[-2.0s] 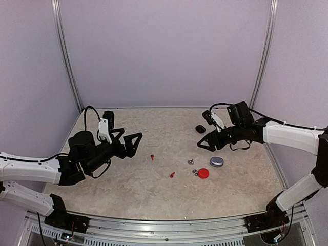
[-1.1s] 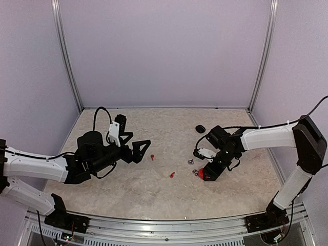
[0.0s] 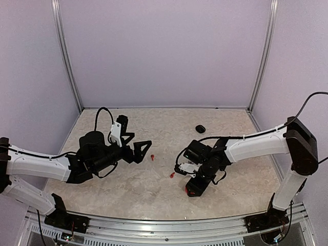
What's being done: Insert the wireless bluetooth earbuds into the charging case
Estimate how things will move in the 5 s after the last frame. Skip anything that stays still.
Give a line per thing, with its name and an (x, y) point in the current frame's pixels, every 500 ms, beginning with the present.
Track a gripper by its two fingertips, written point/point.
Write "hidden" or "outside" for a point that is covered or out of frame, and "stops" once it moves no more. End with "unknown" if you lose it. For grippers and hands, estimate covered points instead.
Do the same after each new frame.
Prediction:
red charging case: (191, 190) (189, 192) (189, 192) (189, 192) (189, 192) (189, 192) (186, 192) (183, 193) (181, 191) (181, 194) (181, 196)
robot's left gripper: (134, 135)/(151, 142) (133, 134)/(150, 142) (141, 147)/(154, 160) (168, 174)/(176, 193) (178, 185)/(183, 201) (184, 186)/(188, 200) (185, 188)/(187, 197) (181, 187)/(181, 201) (180, 183)/(180, 198) (180, 186)/(179, 200) (181, 190)/(180, 204)
robot's right gripper: (189, 195)/(196, 186) (186, 186)/(194, 176) (197, 183)/(205, 176) (199, 173)/(207, 167) (201, 171)/(210, 164) (210, 142)/(224, 132) (210, 142)/(224, 131) (205, 160)/(210, 150) (200, 184)/(197, 173) (189, 195)/(186, 187) (185, 201)/(182, 196)

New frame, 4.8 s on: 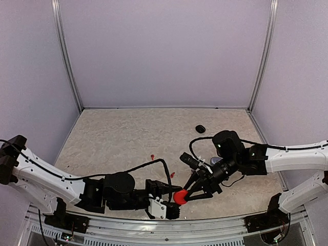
red charging case: (181, 197) (180, 196) (179, 163) (177, 142) (174, 144) (173, 145) (173, 146) (173, 156) (174, 162) (176, 164) (178, 163)
robot's left gripper: (181, 189)/(180, 203) (181, 188)/(179, 205) (161, 153)/(174, 176) (167, 145)/(182, 164) (167, 141)/(179, 155) (167, 140)/(178, 154) (169, 140)/(178, 153) (171, 150)/(177, 165) (173, 159)/(176, 174) (173, 158)/(176, 173) (165, 152)/(172, 175)
robot's right gripper: (185, 199)/(183, 194) (183, 200)/(182, 197) (181, 155)/(181, 152) (178, 144)/(179, 142) (175, 147)/(176, 145) (174, 148)/(175, 146) (173, 149)/(174, 147) (174, 163)/(175, 157) (174, 173)/(175, 168) (174, 172)/(174, 169) (178, 168)/(179, 164)

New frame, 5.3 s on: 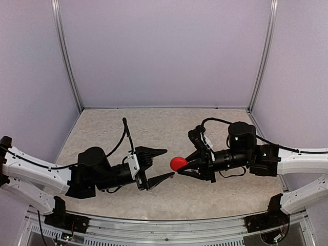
red charging case: (178, 165) (178, 165) (177, 166) (177, 167) (178, 167) (183, 165) (188, 163) (191, 162) (192, 162) stops
robot's left gripper: (166, 151)/(173, 173) (169, 150)/(176, 168) (166, 147)/(175, 165) (165, 145)/(174, 163) (161, 139)/(170, 157) (148, 131)/(158, 142) (155, 149)/(163, 156) (168, 170)/(175, 179) (166, 170)/(173, 177) (156, 161)/(164, 168) (162, 154)/(171, 158)
robot's right gripper: (178, 171)/(178, 166) (178, 173)/(178, 168) (177, 173)/(178, 169) (177, 174)/(178, 169) (178, 177)/(178, 172) (184, 174)/(183, 168) (189, 172)/(189, 166) (191, 172)/(191, 167) (192, 172)/(192, 166) stops

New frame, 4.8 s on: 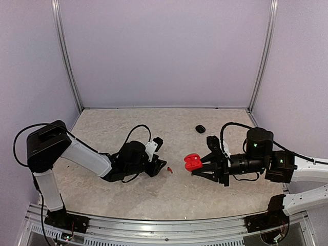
red charging case: (193, 162) (195, 159) (196, 159) (196, 159) (195, 161) (194, 162) (194, 162) (194, 161) (193, 155) (187, 147) (180, 139)
red earbud: (170, 170) (170, 170) hidden hidden hidden hidden (150, 189) hidden hidden hidden (150, 132)
robot's left gripper: (158, 158)/(166, 163) (166, 158)/(175, 161) (168, 165)/(175, 167) (163, 173)/(166, 175) (151, 185)/(154, 187) (145, 186)/(150, 190) (149, 183)/(154, 187) (150, 185)/(153, 188) (155, 161)/(157, 163) (147, 131)/(149, 133) (149, 128)/(151, 131)
robot's right gripper: (193, 171)/(193, 166) (195, 168)/(195, 163) (195, 168)/(196, 163) (195, 168)/(196, 163) (195, 169)/(196, 164) (194, 170)/(195, 165) (194, 170)/(195, 165) (194, 170)/(195, 165) (193, 162)/(194, 156) (184, 153)/(185, 146) (176, 148)/(178, 142)

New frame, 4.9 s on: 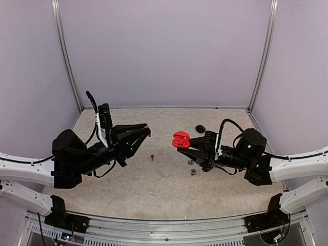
red charging case: (181, 140) (173, 136) (169, 134) (167, 133) (168, 133) (170, 132) (172, 132) (172, 132) (172, 133) (172, 133) (178, 132)
red earbud: (148, 131) (159, 136) (162, 135) (163, 131) (164, 131) (165, 130) (166, 130) (166, 130) (167, 132) (167, 134) (172, 134)
robot's left gripper: (147, 126)/(148, 130) (158, 130)/(160, 134) (162, 132)/(164, 135) (161, 127)/(163, 130) (163, 128)/(165, 131) (164, 128)/(166, 131) (163, 126)/(166, 131) (164, 129)/(167, 134) (164, 129)/(167, 134) (164, 130)/(168, 140) (154, 127)/(162, 143)
robot's right gripper: (178, 149)/(180, 142) (169, 144)/(172, 138) (164, 142)/(166, 136) (163, 143)/(166, 137) (163, 143)/(166, 137) (166, 142)/(168, 136) (167, 142)/(170, 135) (167, 142)/(170, 136) (167, 143)/(170, 136) (167, 143)/(170, 137) (171, 141)/(174, 135)

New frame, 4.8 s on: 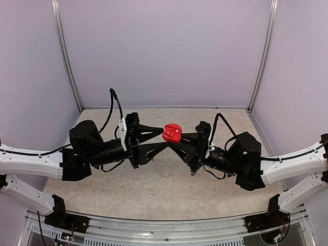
red charging case: (172, 133) (184, 132) (195, 132) (198, 132) (200, 132) (200, 133) (200, 133) (201, 134) (203, 134) (200, 135) (196, 136)
red earbud: (167, 134) (179, 133) (190, 133) (193, 133) (195, 133) (195, 134) (195, 134) (196, 135) (198, 135) (195, 136) (192, 138)
robot's left gripper: (163, 131)/(167, 144) (143, 120)/(155, 132) (148, 137)/(159, 142) (151, 152)/(158, 153) (152, 155)/(157, 156) (149, 159)/(152, 160) (140, 183)/(142, 185) (132, 191)/(137, 195) (130, 191)/(135, 195) (131, 192)/(133, 195) (141, 169)/(144, 171)
robot's right gripper: (168, 142)/(170, 136) (178, 141)/(181, 135) (191, 139)/(194, 134) (195, 140)/(198, 135) (196, 139)/(199, 135) (196, 140)/(199, 135) stops

